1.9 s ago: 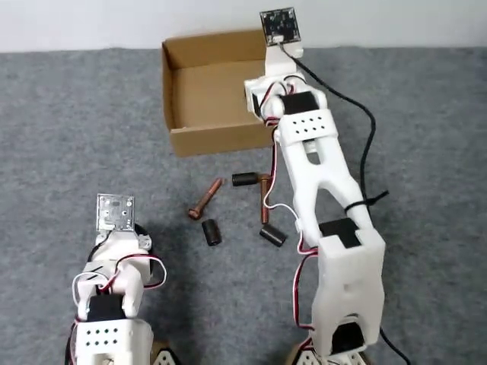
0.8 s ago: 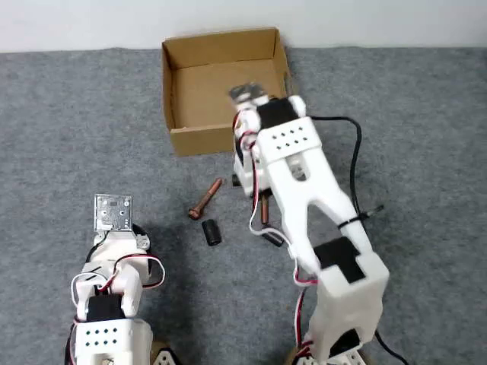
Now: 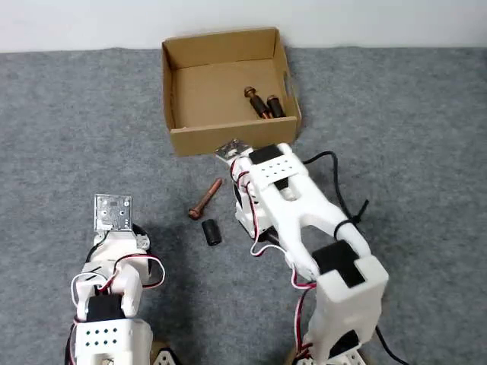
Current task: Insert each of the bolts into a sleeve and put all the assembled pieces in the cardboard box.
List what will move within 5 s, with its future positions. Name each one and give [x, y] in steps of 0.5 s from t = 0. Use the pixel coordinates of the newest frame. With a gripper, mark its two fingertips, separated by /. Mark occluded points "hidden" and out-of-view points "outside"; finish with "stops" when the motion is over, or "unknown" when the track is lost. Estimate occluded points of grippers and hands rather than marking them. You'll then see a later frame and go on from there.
black sleeve: [272, 235] [271, 235] hidden hidden [349, 246] stops
copper bolt: hidden hidden hidden hidden [265, 198] [265, 198] [265, 198] [265, 198] [265, 198] [264, 190] [263, 175]
left gripper: [129, 226]/[136, 226] [129, 226]/[136, 226] [130, 226]/[137, 226] [131, 225]/[138, 226] [144, 222]/[151, 224] [168, 207]/[180, 210] [199, 186]/[220, 191] [238, 184]/[263, 188] [255, 190]/[276, 194] [258, 185]/[274, 188] [259, 170]/[270, 173]
right gripper: [263, 239]/[279, 227] [264, 240]/[276, 228] [286, 243]/[299, 235] [323, 246]/[338, 246] [340, 248]/[358, 251] [338, 246]/[357, 249] stops

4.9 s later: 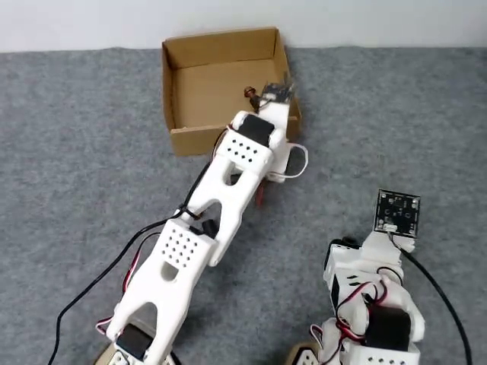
black sleeve: [350, 244] [350, 244] [351, 243] [331, 235] [312, 227] [286, 229] [259, 242] [248, 251] [242, 257] stops
copper bolt: [263, 182] [263, 146] hidden hidden hidden [137, 180] [142, 197] [177, 209] [221, 224] [219, 219] [220, 217]
left gripper: [259, 178]/[270, 181] [258, 137]/[269, 140] [234, 149]/[247, 152] [196, 158]/[209, 161] [158, 168]/[171, 169] [130, 182]/[144, 181] [133, 197]/[149, 195] [166, 206]/[183, 205] [210, 219]/[228, 220] [208, 212]/[224, 213] [210, 211]/[225, 212]
right gripper: [337, 244]/[358, 247] [337, 244]/[358, 247] [338, 242]/[359, 244] [319, 233]/[340, 234] [301, 225]/[321, 224] [275, 226]/[295, 222] [248, 241]/[267, 233] [237, 251]/[255, 240] [230, 258]/[247, 246] [228, 256]/[245, 244] [228, 255]/[244, 242]

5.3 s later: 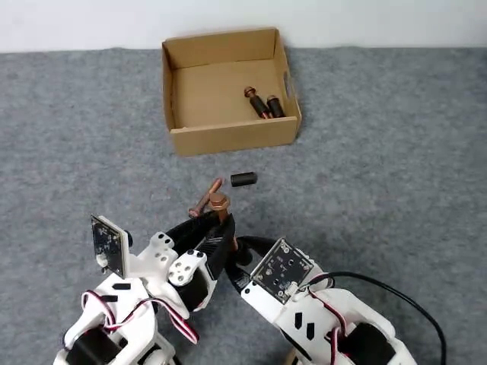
black sleeve: [240, 254] [237, 258] [248, 249] [281, 230] [320, 209] [301, 127] [252, 83] [233, 93] hidden hidden [246, 108]
copper bolt: [225, 220] [224, 250] [245, 243] [281, 224] [321, 204] [303, 122] [254, 80] [234, 89] hidden hidden [247, 109]
left gripper: [215, 214]/[231, 216] [216, 246]/[232, 250] [201, 232]/[230, 244] [166, 230]/[187, 237] [127, 230]/[134, 230] [123, 228]/[130, 228] stops
right gripper: [229, 255]/[245, 242] [226, 259]/[240, 246] [237, 248]/[254, 234] [269, 228]/[289, 220] [307, 206]/[330, 206] [289, 127]/[311, 124] [242, 84]/[261, 80] [225, 94]/[242, 88] [232, 111]/[253, 103] [236, 140]/[253, 129] [239, 173]/[249, 159]

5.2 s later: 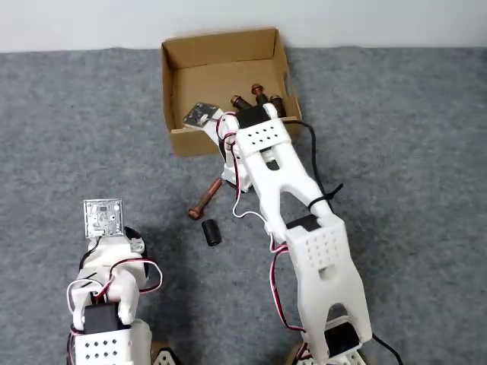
left gripper: [121, 229]/[128, 229] [121, 229]/[128, 229] [121, 229]/[128, 229] [121, 229]/[128, 229] [121, 226]/[128, 226] [122, 223]/[129, 224] [124, 223]/[132, 224] [140, 223]/[149, 227] [163, 199]/[178, 207] [187, 200]/[203, 211] [194, 196]/[208, 206]
right gripper: [240, 186]/[248, 170] [246, 173]/[255, 159] [251, 160]/[261, 148] [257, 147]/[268, 136] [281, 178]/[296, 172] [306, 209]/[324, 208] [325, 234]/[346, 236] stops

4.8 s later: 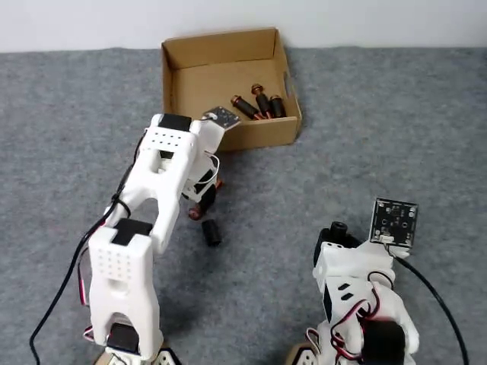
black sleeve: [338, 232] [338, 232] [338, 232] [337, 232] [332, 233] [326, 233] stops
copper bolt: [205, 199] [205, 199] [212, 185] [208, 182] [196, 230] [194, 269] [196, 294] [198, 300] [198, 300] [198, 300] [196, 290]
left gripper: [190, 195]/[206, 207] [200, 197]/[210, 205] [205, 183]/[214, 192] [196, 186]/[205, 194] [185, 229]/[190, 240] [179, 245]/[183, 258] [173, 241]/[187, 253] [176, 252]/[193, 265] [185, 282]/[196, 300] [189, 289]/[200, 306] [191, 285]/[197, 297]
right gripper: [325, 233]/[346, 236] [325, 233]/[346, 236] [325, 233]/[346, 236] [324, 233]/[345, 236] [320, 235]/[341, 236] [314, 236]/[335, 236] stops

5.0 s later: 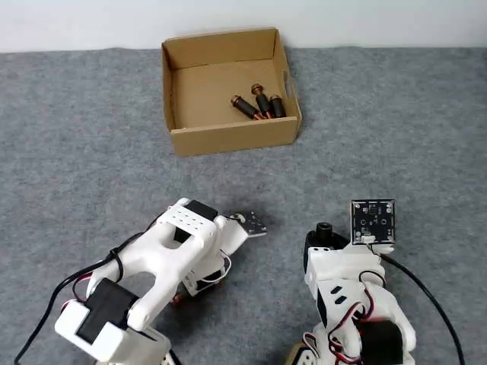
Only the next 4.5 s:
copper bolt: [196, 290] [197, 266] [189, 231] [154, 211] [155, 207] [157, 203] [154, 203] stops
left gripper: [191, 285]/[197, 297] [193, 262]/[202, 270] [184, 226]/[196, 230] [145, 212]/[156, 205] [146, 210]/[154, 200] [147, 207]/[151, 195] [142, 204]/[151, 206] [137, 201]/[150, 217] [145, 202]/[155, 221] [149, 198]/[157, 219]

